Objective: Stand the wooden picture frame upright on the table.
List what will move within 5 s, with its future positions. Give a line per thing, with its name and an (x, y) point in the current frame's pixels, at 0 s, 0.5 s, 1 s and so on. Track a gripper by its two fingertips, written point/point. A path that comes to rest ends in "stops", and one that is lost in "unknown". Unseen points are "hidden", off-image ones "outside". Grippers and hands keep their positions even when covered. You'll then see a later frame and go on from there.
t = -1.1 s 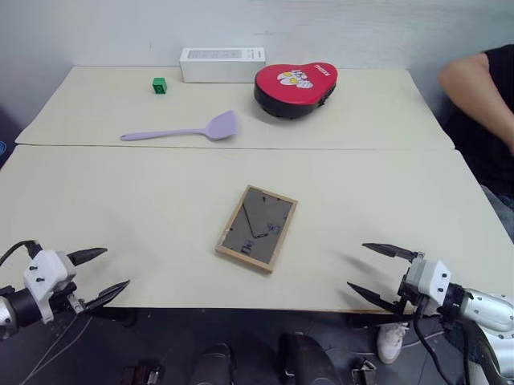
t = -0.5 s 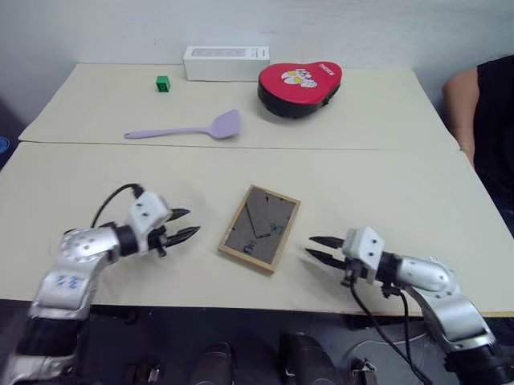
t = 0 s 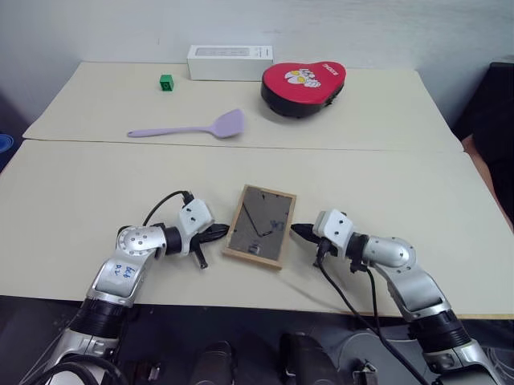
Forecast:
wooden picture frame: (260, 226) (263, 229) (266, 226) (269, 225) (267, 229) (266, 229) (262, 225) (259, 218) (249, 201) (257, 205) (249, 210)
left gripper: (230, 227)/(228, 231) (218, 233)/(221, 238) (228, 237)/(235, 238) (246, 241)/(252, 236) (242, 243)/(244, 241) (245, 240)/(249, 238) (254, 239)/(260, 235) (251, 240)/(255, 238) (236, 231)/(239, 232) (241, 234)/(245, 236) (234, 236)/(237, 235)
right gripper: (291, 225)/(291, 228) (298, 229)/(297, 232) (296, 237)/(296, 239) (294, 243)/(294, 245) (305, 244)/(305, 246) (309, 246)/(309, 248) (292, 247)/(292, 250) (296, 242)/(295, 246) (299, 200)/(295, 216) (271, 196)/(263, 234) (285, 198)/(278, 243)

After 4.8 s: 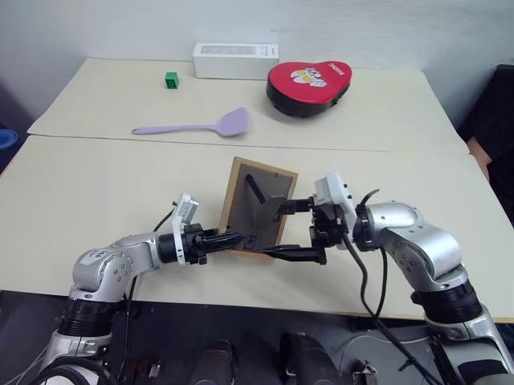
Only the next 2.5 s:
wooden picture frame: (257, 208) (236, 213) (246, 216) (257, 212) (289, 179) (313, 157)
left gripper: (242, 236)/(246, 237) (222, 236)/(225, 233) (230, 236)/(233, 233) (229, 233)/(234, 234) (201, 212)/(213, 230) (185, 201)/(202, 233)
right gripper: (270, 208)/(261, 251) (308, 184)/(303, 231) (280, 188)/(279, 219) (266, 193)/(268, 207) (287, 186)/(285, 194) (304, 183)/(300, 186)

